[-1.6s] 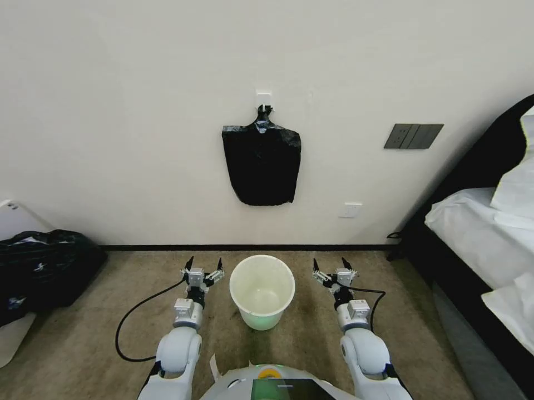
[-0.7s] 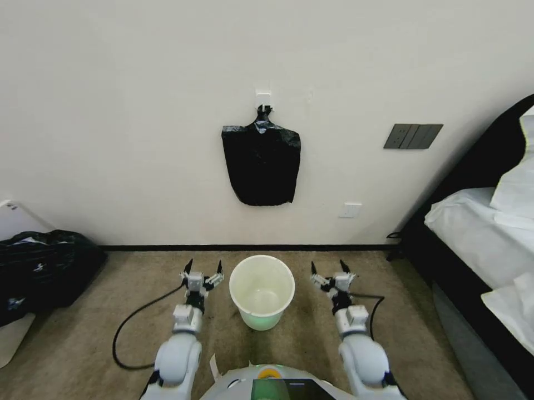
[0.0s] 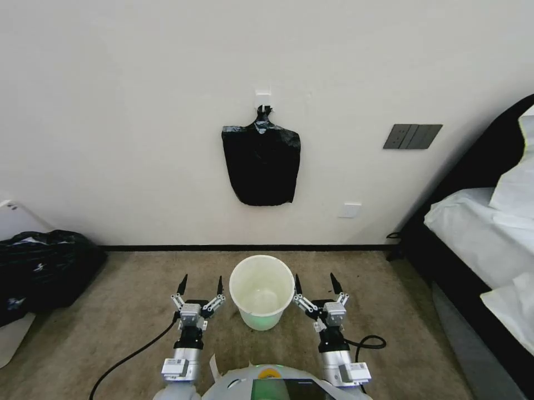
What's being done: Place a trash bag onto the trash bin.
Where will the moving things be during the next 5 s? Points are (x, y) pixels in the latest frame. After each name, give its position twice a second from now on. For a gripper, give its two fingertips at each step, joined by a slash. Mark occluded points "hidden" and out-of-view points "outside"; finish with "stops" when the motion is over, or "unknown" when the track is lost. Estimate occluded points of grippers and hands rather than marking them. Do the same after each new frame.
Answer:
robot's left gripper: (187, 275)/(221, 276) (181, 271)/(215, 271) (170, 273)/(206, 273) (164, 276)/(200, 275) (164, 278)/(200, 276) (165, 279)/(202, 277) (164, 278)/(200, 276) (164, 278)/(200, 276) (163, 277)/(200, 274) (165, 275)/(201, 273) (165, 272)/(202, 270)
robot's right gripper: (331, 275)/(297, 276) (323, 254)/(295, 253) (296, 219)/(277, 215) (282, 176)/(269, 163) (270, 145)/(260, 126) (266, 137)/(257, 115) (263, 129)/(256, 111) (262, 122)/(260, 118) (261, 127)/(261, 127) (254, 155)/(253, 155) (250, 187)/(250, 187)

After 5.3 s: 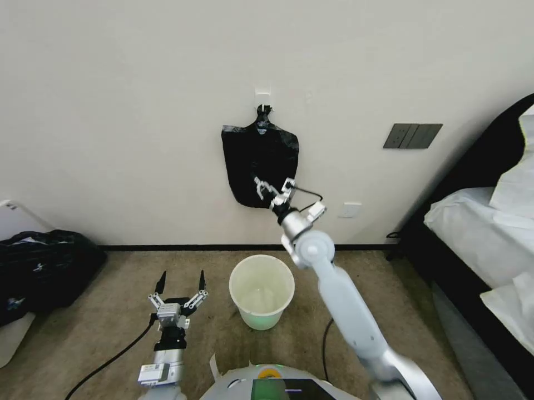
robot's right gripper: (255, 174)/(253, 172) (267, 133)/(260, 118) (268, 139)/(258, 118) (264, 130)/(254, 108) (264, 123)/(259, 111) (264, 120)/(264, 120) (257, 129)/(257, 129) (249, 167)/(249, 167) (245, 196)/(245, 196) (246, 224)/(246, 224) (246, 236)/(246, 236)

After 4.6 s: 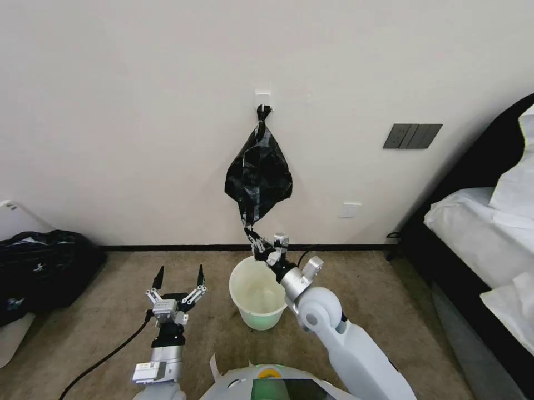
robot's left gripper: (164, 267)/(201, 265) (166, 265)/(203, 264) (166, 264)/(203, 263) (181, 231)/(218, 239) (197, 186)/(229, 206) (221, 167)/(245, 193) (237, 167)/(257, 194) (248, 172)/(259, 189) (246, 181)/(248, 183) (240, 175)/(240, 175) (233, 164)/(233, 165)
robot's right gripper: (246, 229)/(246, 229) (246, 237)/(246, 237) (247, 229)/(247, 229) (251, 203)/(251, 203) (251, 203)/(251, 203) (251, 202)/(251, 202) (252, 203)/(252, 203) (252, 203)/(252, 203) (252, 203)/(252, 203) (252, 203)/(252, 203) (274, 211)/(259, 215)

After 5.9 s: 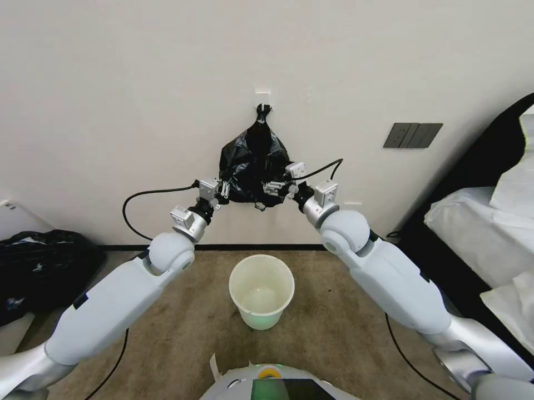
black trash bag: (256, 166) (255, 166) (256, 166) (255, 181) (254, 197) (259, 224) (264, 251) (264, 265) (263, 270) (262, 282) (259, 297)
robot's left gripper: (233, 168)/(233, 168) (235, 169)/(235, 169) (236, 170)/(236, 170) (232, 178)/(232, 178) (227, 187)/(227, 187) (232, 198)/(232, 198) (250, 221)/(250, 221) (237, 251)/(237, 251) (239, 274)/(239, 274) (230, 295)/(230, 295) (224, 307)/(224, 307)
robot's right gripper: (286, 159)/(259, 171) (281, 168)/(264, 178) (281, 173)/(278, 175) (289, 176)/(289, 176) (283, 200)/(283, 200) (293, 215)/(293, 215) (300, 224)/(300, 224) (289, 250)/(289, 250) (299, 276)/(299, 276) (301, 296)/(301, 296) (299, 305)/(299, 305)

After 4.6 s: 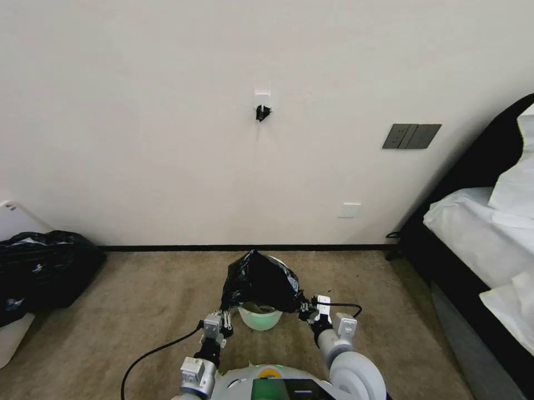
black trash bag: (261, 285) (259, 300) (257, 299) stops
robot's left gripper: (230, 296)/(230, 296) (222, 309)/(223, 309) (221, 301)/(221, 301) (214, 306)/(221, 306) (192, 310)/(218, 312) (178, 309)/(210, 310) (165, 307)/(201, 306) (160, 312)/(198, 309) (155, 315)/(194, 311) stops
robot's right gripper: (301, 297)/(301, 297) (298, 306)/(298, 306) (295, 302)/(295, 302) (298, 304)/(289, 303) (306, 301)/(281, 304) (311, 301)/(282, 308) (298, 262)/(273, 277) (288, 249)/(272, 266) (276, 247)/(264, 264) (276, 253)/(268, 264) (270, 259)/(268, 262)

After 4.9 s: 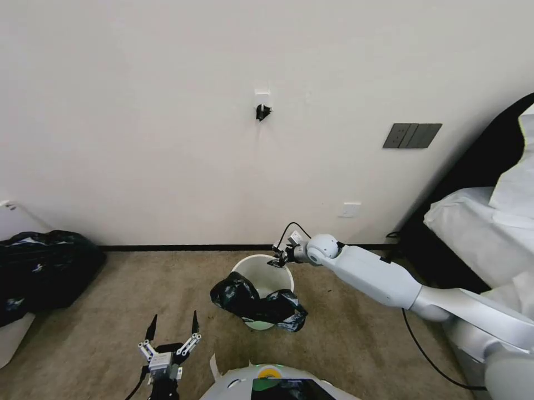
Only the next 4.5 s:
black trash bag: (257, 303) (249, 298) (249, 289) (252, 289) (246, 297) stops
pale green trash bin: (262, 292) (260, 286) (264, 280) (271, 283) (267, 291) (262, 297) stops
robot's right gripper: (270, 259)/(267, 263) (268, 260)/(267, 261) (281, 251)/(280, 251) (296, 264)/(295, 264) (294, 277)/(292, 276) (288, 283)/(286, 283) (298, 282)/(285, 281) (300, 270)/(274, 275) (266, 289)/(243, 301) (255, 288)/(232, 302)

